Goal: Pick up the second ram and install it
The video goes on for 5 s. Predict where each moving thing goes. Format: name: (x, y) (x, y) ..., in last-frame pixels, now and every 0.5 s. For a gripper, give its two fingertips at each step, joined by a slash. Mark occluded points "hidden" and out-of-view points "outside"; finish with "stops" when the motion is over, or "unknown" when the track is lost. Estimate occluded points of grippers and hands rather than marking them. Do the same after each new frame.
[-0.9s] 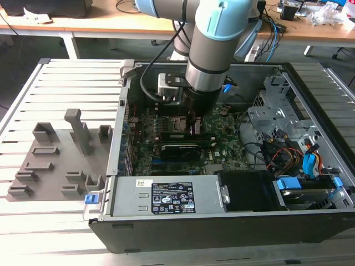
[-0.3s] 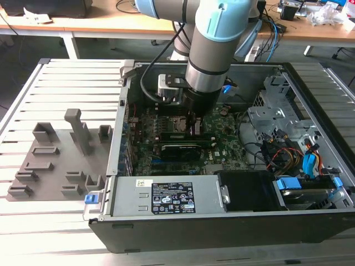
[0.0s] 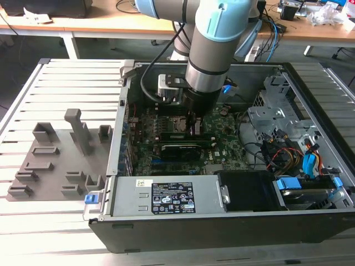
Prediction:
gripper: (187, 141)/(187, 142) (187, 141)/(187, 142) (187, 141)/(187, 143) (188, 130)/(188, 134) (188, 127)/(188, 128) (188, 127)/(188, 128) (192, 127)/(192, 128) (206, 130)/(206, 130) (206, 135)/(206, 135) (205, 137)/(205, 137) (203, 136)/(203, 137)

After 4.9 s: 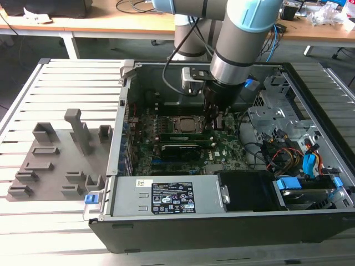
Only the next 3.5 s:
gripper: (204, 136)/(204, 136) (191, 137)/(191, 137) (173, 138)/(173, 138) (172, 139)/(172, 139) (179, 137)/(179, 137) (185, 135)/(185, 135) (186, 123)/(186, 123) (186, 120)/(186, 120)

